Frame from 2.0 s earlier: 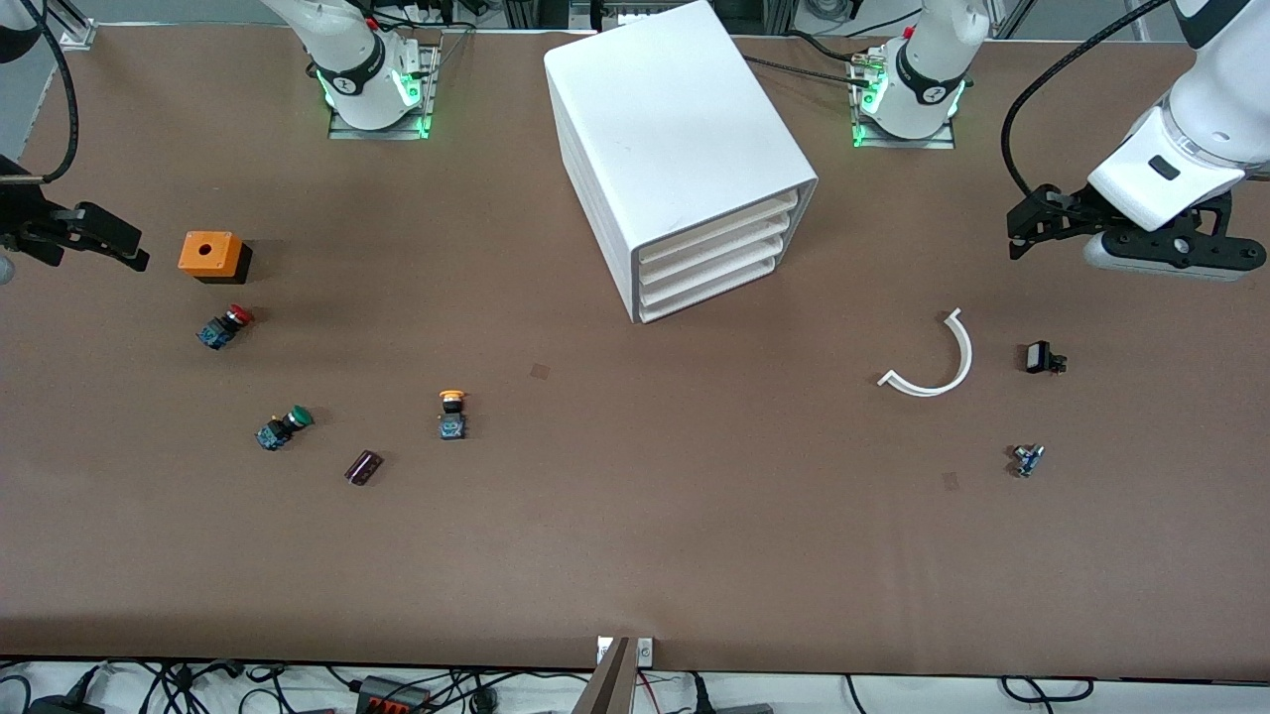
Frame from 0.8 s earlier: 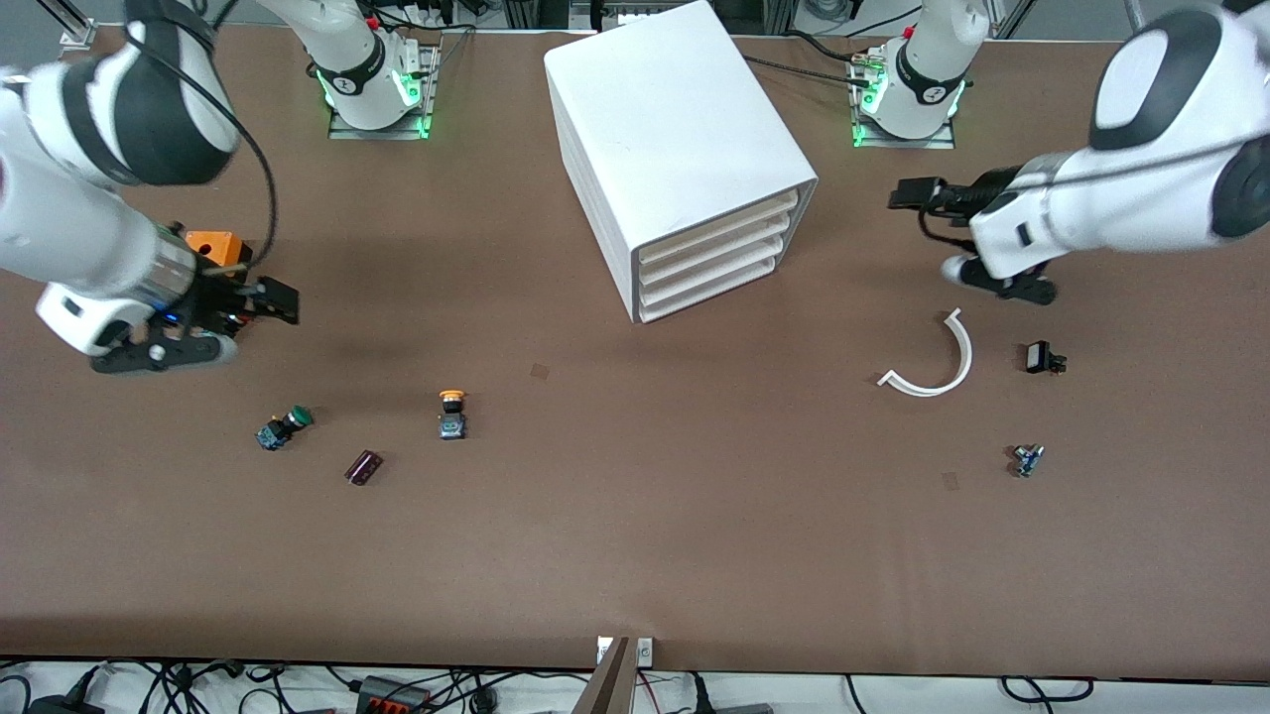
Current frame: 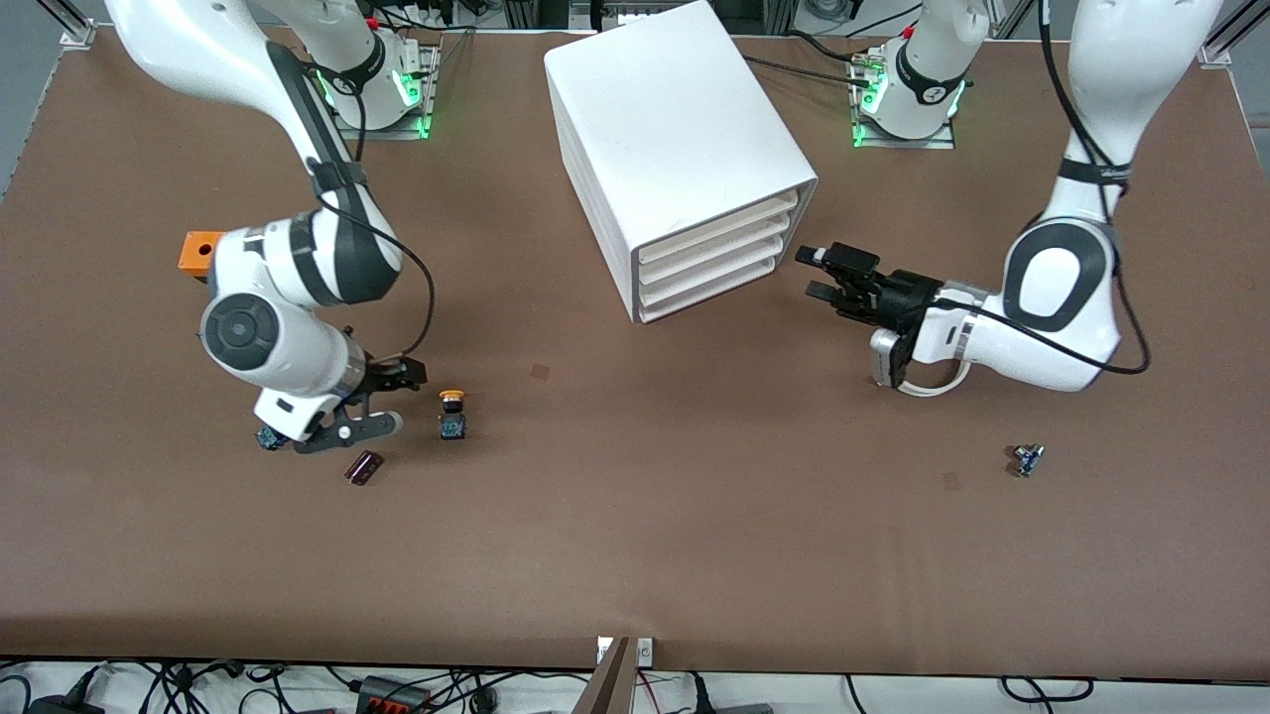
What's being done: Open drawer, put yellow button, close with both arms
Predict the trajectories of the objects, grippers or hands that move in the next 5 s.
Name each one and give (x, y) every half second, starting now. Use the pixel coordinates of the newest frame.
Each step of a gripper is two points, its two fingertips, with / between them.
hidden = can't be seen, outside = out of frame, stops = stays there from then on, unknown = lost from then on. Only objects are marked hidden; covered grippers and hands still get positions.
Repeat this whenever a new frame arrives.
yellow push button: (453, 415) (453, 415) (453, 415) (453, 415) (453, 420) (428, 427) (531, 364) (658, 289) (719, 263) (734, 260) (733, 264)
white plastic drawer: (690, 169) (690, 169) (690, 169) (697, 181) (724, 227) (736, 249) stops
robot's left gripper: (795, 253)/(804, 285) (762, 222)/(761, 245) (746, 209)/(746, 222) (744, 216)/(743, 221) (780, 282)/(780, 287) (801, 306)/(802, 320) (897, 284)/(905, 309) (953, 287)/(988, 308) (991, 297)/(1057, 313) (996, 334)/(1064, 343) (992, 338)/(1060, 340)
robot's right gripper: (355, 400)/(412, 387) (415, 424)/(468, 412) (425, 425)/(476, 415) (431, 424)/(475, 416) (442, 432)/(464, 427) (424, 434)/(451, 427) (515, 374)/(545, 363) (649, 295)/(678, 285) (707, 274)/(734, 264) (722, 273)/(747, 263) (721, 278)/(746, 269)

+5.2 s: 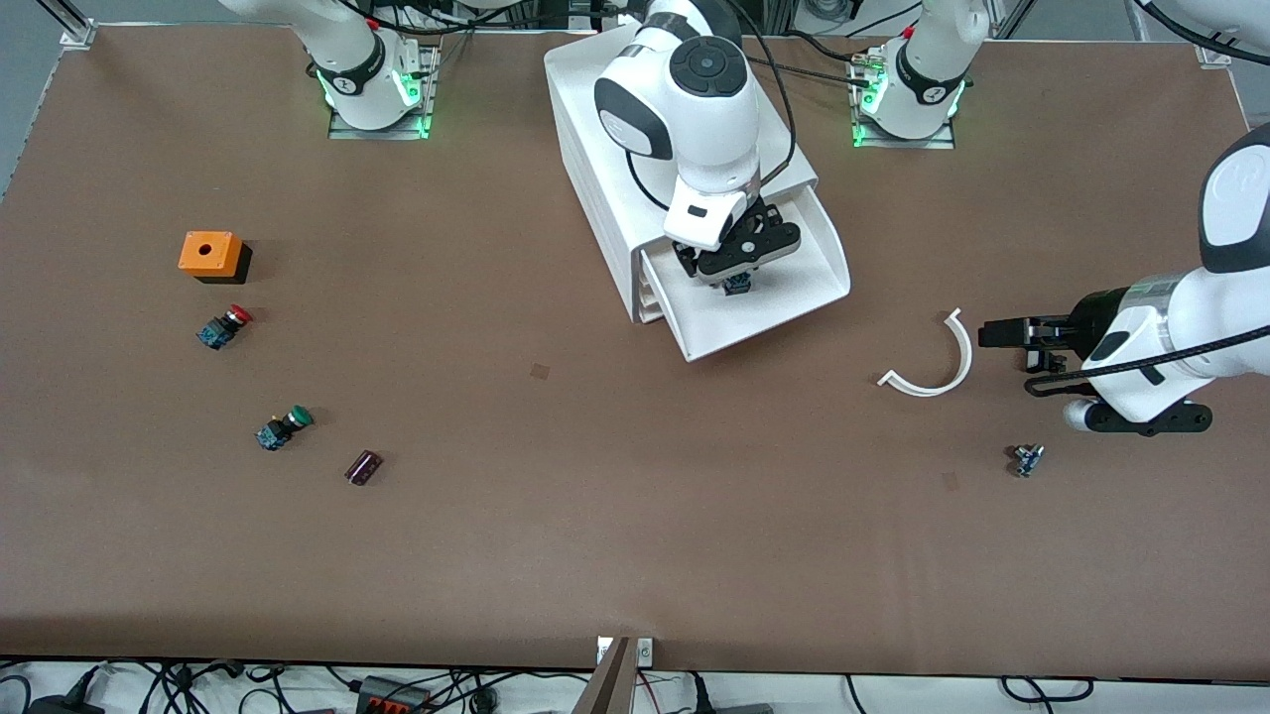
white plastic drawer: (736, 250) (736, 250) (736, 250) (736, 250) (715, 213) (695, 177) stops
robot's left gripper: (983, 337)/(1051, 338) (953, 363)/(1020, 358) (843, 387)/(904, 373) (765, 348)/(819, 331) (741, 313)/(796, 299) (718, 267)/(773, 254) (705, 249)/(759, 234) (732, 275)/(788, 259) (864, 337)/(930, 335) (998, 309)/(1075, 318) (1058, 277)/(1140, 283)
robot's right gripper: (713, 282)/(750, 268) (678, 294)/(744, 274) (462, 369)/(537, 361) (282, 395)/(357, 392) (138, 381)/(215, 384) (62, 329)/(138, 337) (52, 315)/(131, 322) (51, 293)/(131, 301) (60, 259)/(140, 267) stops

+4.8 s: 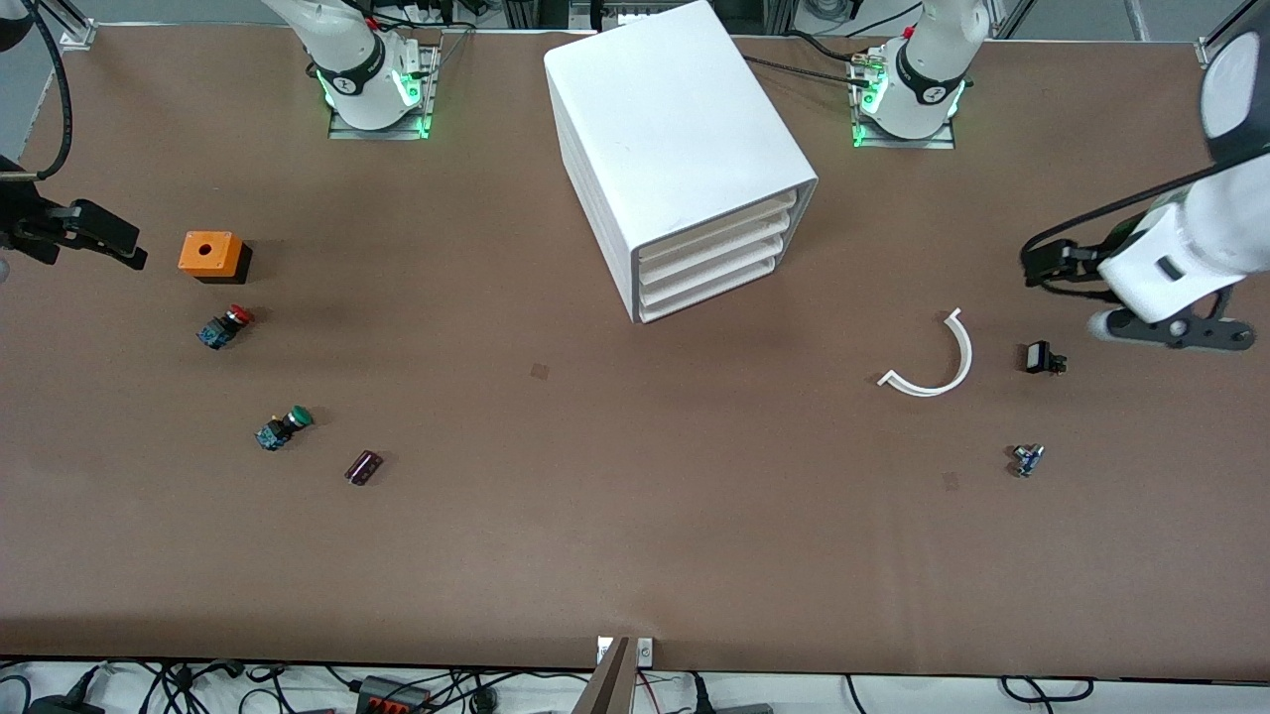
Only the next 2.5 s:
robot's left gripper: (1031, 279)/(1108, 287) (1061, 292)/(1144, 298) (1050, 280)/(1132, 287) (1040, 273)/(1122, 280) stops

